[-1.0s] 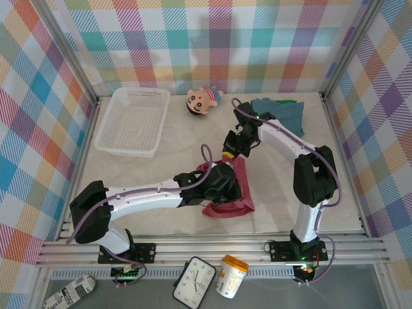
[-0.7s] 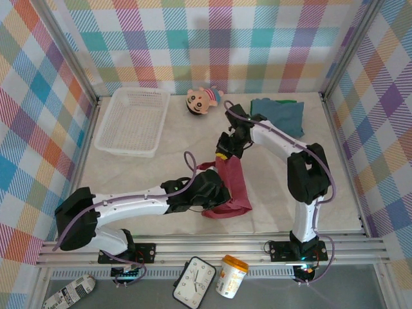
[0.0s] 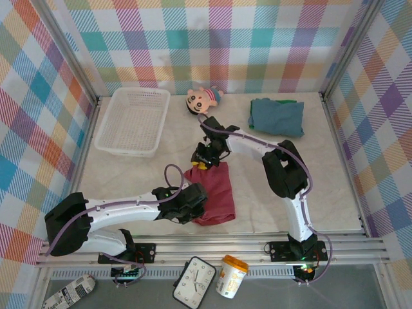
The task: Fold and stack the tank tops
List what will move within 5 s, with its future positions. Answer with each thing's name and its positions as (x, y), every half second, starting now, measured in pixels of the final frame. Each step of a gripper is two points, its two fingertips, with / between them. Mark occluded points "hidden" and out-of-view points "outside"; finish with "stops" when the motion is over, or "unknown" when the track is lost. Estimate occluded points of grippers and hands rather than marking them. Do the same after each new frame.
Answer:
red tank top: (211, 194) (211, 194) (210, 194) (212, 194) (212, 191) (212, 189) (215, 187) (223, 176) (232, 165) (245, 146) (264, 122)
robot's left gripper: (197, 212)/(200, 211) (186, 213)/(195, 209) (200, 214)/(206, 213) (194, 213)/(198, 213) (179, 186)/(186, 188) (176, 183)/(188, 184) (179, 202)/(189, 198) (189, 198)/(191, 197) (198, 182)/(198, 182) (223, 142)/(223, 142) (238, 116)/(238, 116)
robot's right gripper: (194, 163)/(199, 166) (198, 155)/(206, 157) (201, 171)/(206, 172) (214, 174)/(220, 175) (237, 176)/(247, 178) (232, 176)/(244, 174) (226, 177)/(238, 173) (225, 179)/(231, 177) (237, 169)/(238, 169) (260, 136)/(261, 136) (288, 119)/(289, 120)

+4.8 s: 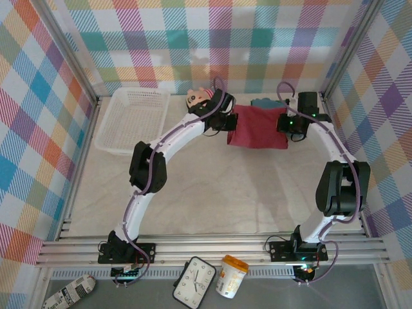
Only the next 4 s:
red tank top: (258, 127) (273, 115) (276, 120) stops
robot's left gripper: (232, 124)/(232, 124) (246, 114)/(246, 114) (248, 112)/(254, 113) (240, 113)/(250, 114) (227, 101)/(241, 103) (206, 137)/(221, 138) (186, 152)/(203, 154) (153, 161)/(176, 162) (137, 168)/(159, 166)
robot's right gripper: (279, 124)/(280, 124) (297, 111)/(298, 112) (300, 118)/(301, 118) (298, 110)/(309, 114) (293, 108)/(308, 113) (280, 122)/(294, 126) (276, 117)/(290, 120) (277, 117)/(293, 121) (272, 152)/(291, 157)

